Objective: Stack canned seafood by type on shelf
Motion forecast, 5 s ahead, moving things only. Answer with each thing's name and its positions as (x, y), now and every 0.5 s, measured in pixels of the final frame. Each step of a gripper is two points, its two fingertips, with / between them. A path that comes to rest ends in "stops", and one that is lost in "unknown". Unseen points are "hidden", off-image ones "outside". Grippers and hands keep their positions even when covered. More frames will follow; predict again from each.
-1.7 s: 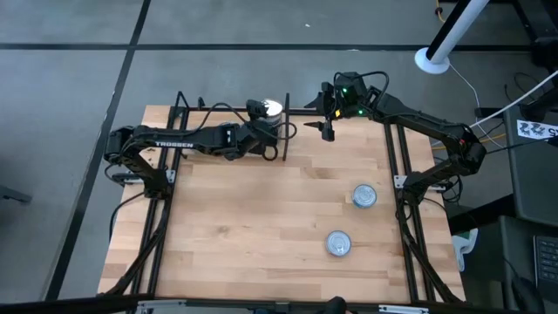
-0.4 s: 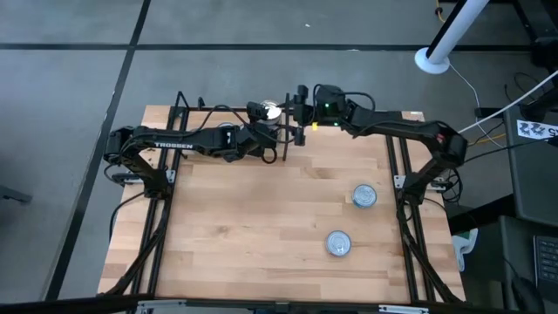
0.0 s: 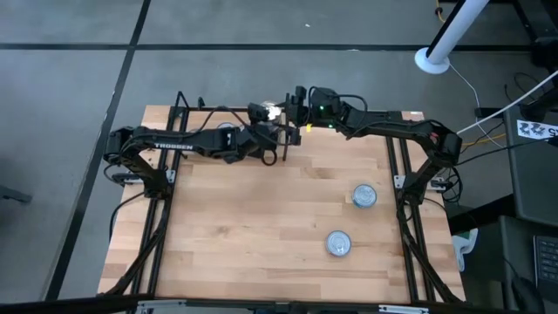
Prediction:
robot's left gripper: (269, 113)/(268, 127) (271, 116)/(270, 130) (270, 124)/(270, 138) (274, 142)/(279, 158) (273, 142)/(280, 158) (273, 142)/(280, 158) (273, 142)/(280, 158) (273, 142)/(280, 158) (273, 142)/(280, 158) (273, 142)/(281, 158) (277, 149)/(283, 166)
robot's right gripper: (274, 122)/(276, 106) (274, 121)/(276, 104) (285, 120)/(288, 103) (330, 146)/(330, 128) (357, 194)/(355, 177) (369, 206)/(370, 190) (365, 212)/(366, 197) (362, 212)/(363, 198) (361, 205)/(362, 196) (358, 203)/(358, 199) (352, 204)/(352, 204)

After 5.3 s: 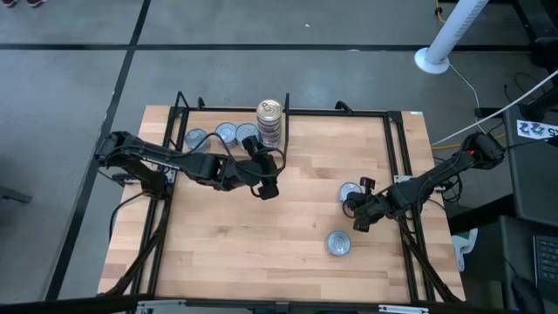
silver can with teal label: (350, 194) (341, 199) (333, 197) (326, 197) (319, 198) (316, 199) (315, 201) (307, 197) (287, 180) (266, 163) (255, 150)
robot's left gripper: (278, 149)/(284, 166) (305, 170)/(306, 187) (317, 191)/(312, 205) (319, 196)/(313, 209) (319, 197)/(313, 209) (319, 197)/(313, 208) (317, 200)/(314, 206) (317, 202)/(313, 208) (304, 193)/(303, 199) (273, 166)/(273, 172) (248, 145)/(248, 151)
robot's right gripper: (351, 205)/(351, 205) (343, 209)/(343, 209) (334, 208)/(334, 208) (327, 202)/(327, 202) (321, 203)/(321, 203) (319, 204)/(319, 204) (319, 204)/(319, 204) (319, 210)/(320, 203) (325, 206)/(324, 197) (331, 203)/(330, 193) (331, 203)/(331, 194)

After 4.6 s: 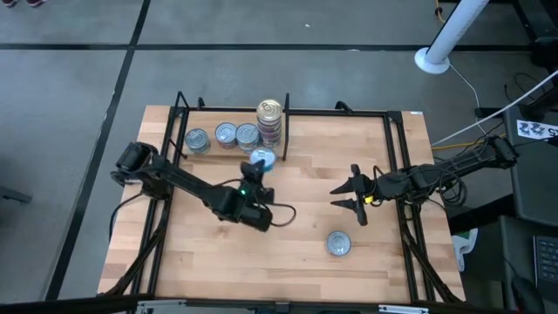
silver can with teal label: (262, 160) (254, 147) (245, 135) stops
robot's left gripper: (266, 162)/(267, 167) (246, 140)/(247, 146) (241, 130)/(243, 137) (250, 131)/(250, 138) (250, 132)/(250, 139) (250, 131)/(251, 139) (250, 131)/(250, 139) (250, 131)/(251, 139) (250, 131)/(251, 143) stops

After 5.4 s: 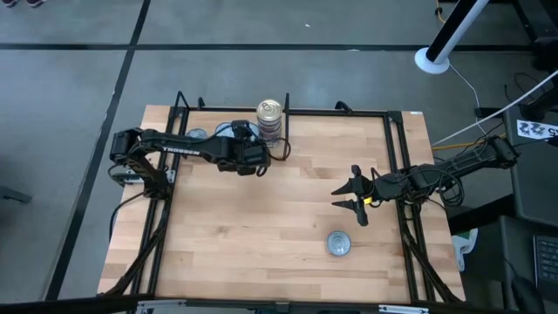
silver can with red label: (338, 243) (338, 243) (338, 243) (338, 243) (338, 243) (338, 243) (338, 243) (338, 244) (335, 242) (328, 235) (321, 227)
robot's left gripper: (250, 133)/(251, 146) (248, 131)/(250, 145) (248, 134)/(250, 148) (252, 146)/(254, 161) (268, 176)/(273, 191) (284, 194)/(289, 209) (284, 198)/(289, 212) (284, 198)/(289, 212) (287, 198)/(293, 212) (292, 200)/(298, 213) (292, 205)/(300, 214)
robot's right gripper: (332, 203)/(332, 194) (332, 203)/(332, 194) (332, 203)/(332, 194) (333, 203)/(332, 194) (335, 210)/(333, 201) (343, 226)/(342, 219) (347, 237)/(346, 229) (345, 237)/(345, 231) (343, 235)/(343, 235) (337, 232)/(337, 232) (326, 218)/(326, 218)

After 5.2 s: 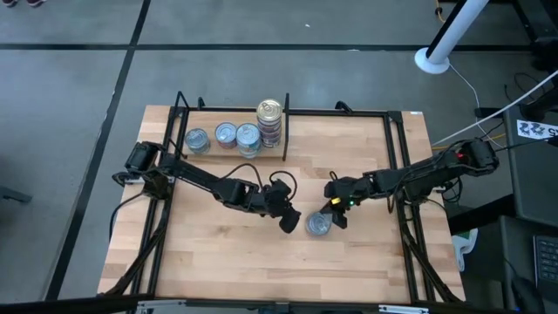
silver can with red label: (318, 224) (317, 224) (316, 223) (316, 222) (315, 222) (315, 222) (313, 216) (312, 215) (307, 207) (299, 194) (283, 173)
robot's left gripper: (292, 205)/(300, 214) (296, 207)/(295, 222) (303, 214)/(295, 222) (307, 213)/(299, 219) (309, 211)/(301, 218) (310, 212)/(303, 218) (311, 212)/(304, 218) (309, 213)/(304, 218) (308, 213)/(305, 218) (296, 196)/(295, 200) (280, 175)/(278, 178)
robot's right gripper: (322, 212)/(322, 212) (319, 207)/(319, 207) (319, 208)/(319, 208) (318, 210)/(318, 210) (317, 210)/(317, 210) (317, 209)/(317, 209) (315, 204)/(315, 204) (315, 204)/(315, 204) (314, 205)/(315, 200) (321, 193)/(322, 186) (328, 184)/(329, 177)

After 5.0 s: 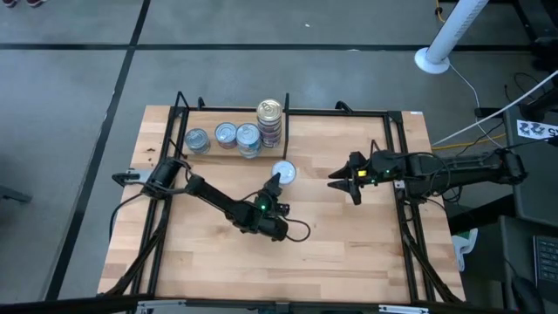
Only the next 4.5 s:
silver can with red label: (283, 173) (265, 157) (241, 144) (222, 133) stops
robot's left gripper: (280, 175)/(278, 178) (263, 159)/(263, 163) (222, 141)/(226, 148) (215, 134)/(218, 141) (218, 132)/(221, 140) (222, 128)/(225, 136) (219, 124)/(223, 134) (222, 126)/(225, 139) (222, 130)/(225, 143) (221, 130)/(224, 143)

